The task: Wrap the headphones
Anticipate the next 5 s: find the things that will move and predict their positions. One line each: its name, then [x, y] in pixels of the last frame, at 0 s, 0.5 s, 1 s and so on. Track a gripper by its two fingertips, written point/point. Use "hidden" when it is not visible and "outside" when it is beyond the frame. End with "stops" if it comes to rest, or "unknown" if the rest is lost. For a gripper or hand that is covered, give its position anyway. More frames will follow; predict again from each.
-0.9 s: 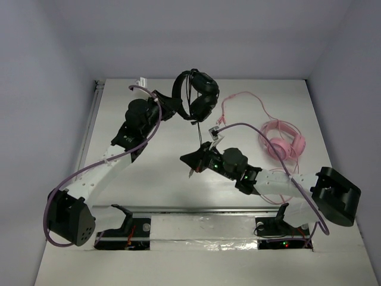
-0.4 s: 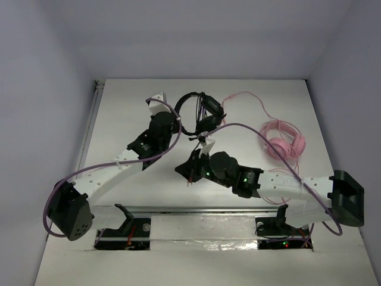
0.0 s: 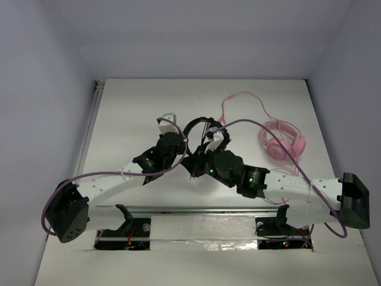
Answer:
black headphones: [207, 137] [210, 147] [218, 149] [221, 145] [218, 144] [219, 150] [218, 158] [219, 163] [220, 159] [217, 140] [206, 142]
robot's left gripper: [184, 138]/[186, 138] [192, 150]/[194, 150] [198, 152]/[199, 151] [199, 148]/[201, 147] [195, 144]/[197, 144] [198, 149]/[200, 149] [199, 155]/[201, 155] [200, 158]/[201, 158] [201, 154]/[203, 154] [197, 137]/[199, 137] [182, 138]/[185, 138]
robot's right gripper: [179, 159]/[179, 159] [193, 149]/[193, 149] [203, 141]/[203, 141] [217, 133]/[217, 133] [209, 130]/[209, 130] [206, 138]/[210, 141] [202, 147]/[209, 150] [198, 136]/[207, 140] [200, 131]/[209, 135] [231, 120]/[231, 120] [252, 134]/[254, 135]

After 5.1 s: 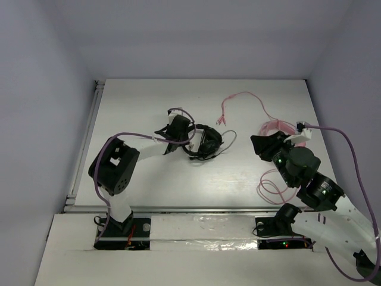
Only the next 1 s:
robot's left gripper: [180, 140]/[185, 139] [164, 118]/[185, 114] [137, 115]/[160, 114]
robot's right gripper: [253, 135]/[256, 136] [276, 128]/[291, 134] [296, 138]/[309, 140]

